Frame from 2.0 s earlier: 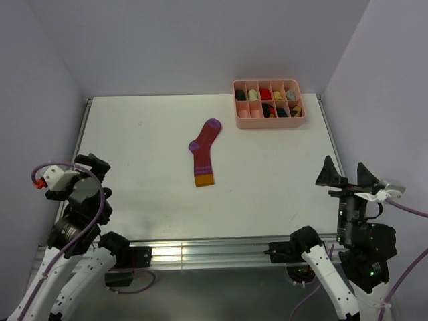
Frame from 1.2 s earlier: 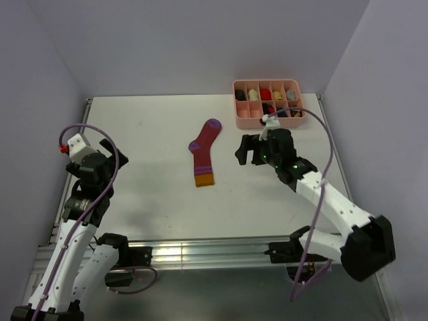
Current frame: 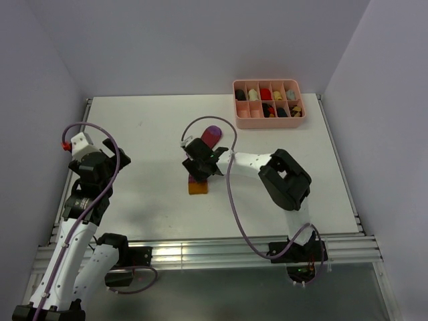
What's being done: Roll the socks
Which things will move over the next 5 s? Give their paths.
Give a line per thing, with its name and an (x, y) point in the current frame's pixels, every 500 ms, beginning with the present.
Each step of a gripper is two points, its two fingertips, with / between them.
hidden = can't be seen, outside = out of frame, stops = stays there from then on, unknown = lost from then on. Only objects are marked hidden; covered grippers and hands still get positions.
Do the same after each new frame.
maroon sock with purple toe and orange cuff: (202, 159) (197, 167) (200, 166) (205, 164) stops
robot's left gripper: (98, 164)/(120, 150) (99, 164)/(121, 150) (99, 164)/(121, 150) (100, 164)/(122, 150) (104, 164)/(125, 151) (104, 164)/(125, 151) (104, 163)/(125, 150) (103, 163)/(125, 150) (103, 163)/(125, 150) (103, 163)/(125, 150) (115, 165)/(135, 152)
robot's right gripper: (198, 178)/(209, 169) (180, 177)/(191, 168) (199, 148)/(211, 143) (215, 148)/(227, 145) (201, 153)/(214, 145) (189, 192)/(193, 184) (189, 201)/(192, 192) (189, 199)/(191, 191) (186, 196)/(188, 190) (187, 192)/(187, 192) (189, 188)/(189, 188)

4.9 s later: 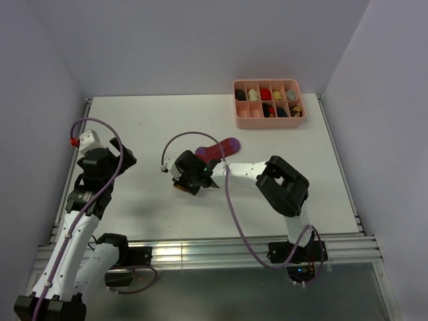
maroon sock with purple toe and orange cuff: (206, 162) (208, 161) (208, 161) (209, 159) (209, 159) (209, 159) (210, 159) (211, 158) stops
robot's left gripper: (108, 164)/(129, 151) (140, 182)/(155, 167) (166, 190)/(179, 175) (175, 191)/(186, 180) (176, 186)/(184, 177) (178, 185)/(186, 176) (181, 184)/(184, 181) (184, 179)/(185, 178) (188, 182)/(189, 181) stops
robot's right gripper: (188, 190)/(188, 190) (193, 187)/(193, 187) (192, 188)/(192, 188) (194, 186)/(194, 186) (194, 186)/(194, 186) (193, 185)/(193, 185) (193, 185)/(193, 185) (196, 185)/(200, 185) (196, 187)/(203, 179) (192, 194)/(198, 184) (190, 192)/(195, 184)

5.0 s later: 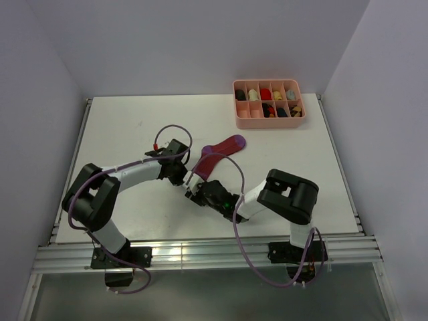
robot's left gripper: (187, 182)/(188, 181) (186, 181)/(187, 181) (182, 175)/(184, 174) (176, 176)/(183, 169) (181, 181)/(187, 174) (184, 171)/(187, 168) (179, 181)/(181, 179) (186, 179)/(187, 178) (190, 174)/(191, 174) (188, 175)/(191, 173) (182, 171)/(190, 164)
robot's right gripper: (190, 192)/(195, 184) (191, 187)/(191, 187) (191, 184)/(191, 184) (195, 183)/(195, 183) stops

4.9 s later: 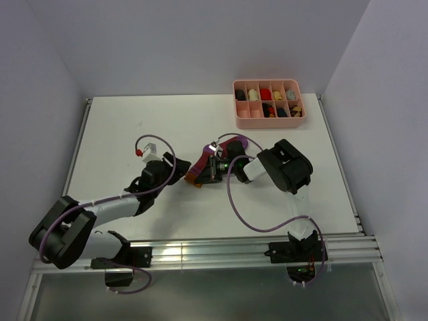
robot's left gripper: (181, 169)/(189, 163) (184, 176)/(192, 168) (185, 181)/(191, 175) (184, 179)/(189, 174) (186, 178)/(191, 173) (187, 176)/(192, 170) (188, 176)/(193, 170) stops
robot's right gripper: (195, 182)/(195, 182) (195, 182)/(195, 182) (195, 182)/(195, 182) (195, 182)/(195, 182) (195, 182)/(195, 182) (195, 182)/(195, 182) (195, 182)/(195, 182) (195, 182)/(195, 182) (197, 181)/(197, 181) (201, 171)/(207, 168) (191, 186)/(197, 177)

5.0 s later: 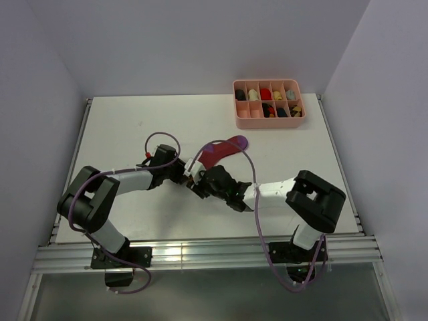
robot's left gripper: (190, 176)/(194, 169) (190, 176)/(194, 170) (190, 176)/(194, 170) (183, 176)/(189, 166) (168, 176)/(175, 163) (177, 190)/(185, 179) (184, 185)/(190, 175) (190, 181)/(193, 176) stops
robot's right gripper: (191, 186)/(196, 177) (192, 188)/(195, 181) (192, 181)/(193, 180) (191, 183)/(191, 183) (191, 185)/(191, 185) (193, 182)/(193, 182) (195, 182)/(195, 182) (196, 181)/(196, 181) (198, 176)/(204, 173) (196, 186)/(203, 178) (191, 189)/(196, 181)

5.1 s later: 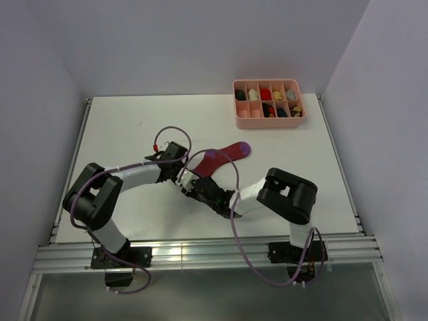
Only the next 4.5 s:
robot's left gripper: (189, 179)/(191, 178) (182, 181)/(190, 175) (174, 179)/(183, 166) (186, 183)/(195, 172) (189, 180)/(198, 170) (193, 178)/(199, 170) (199, 172)/(201, 171) stops
robot's right gripper: (191, 186)/(196, 180) (194, 181)/(194, 181) (202, 177)/(202, 177) (207, 176)/(207, 176) (206, 176)/(206, 176) (205, 176)/(205, 176) (206, 171)/(213, 171) (203, 176)/(212, 169) (201, 184)/(207, 175) (203, 175)/(203, 175)

